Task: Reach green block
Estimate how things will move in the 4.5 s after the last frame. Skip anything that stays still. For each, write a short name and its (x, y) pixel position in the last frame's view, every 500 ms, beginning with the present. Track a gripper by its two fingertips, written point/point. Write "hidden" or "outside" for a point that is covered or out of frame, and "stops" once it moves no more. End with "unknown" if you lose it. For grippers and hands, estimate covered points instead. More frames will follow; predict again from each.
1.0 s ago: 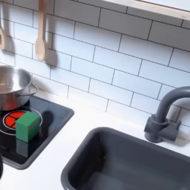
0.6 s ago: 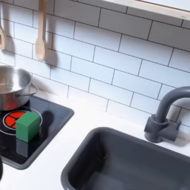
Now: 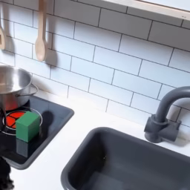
black robot gripper: outside outside (0, 129)/(17, 142) (0, 123)/(23, 135) (0, 116)/(28, 127) (2, 114)/(32, 126) (6, 116)/(35, 128) (8, 122)/(37, 133) (9, 127)/(37, 139) (11, 133)/(39, 144)

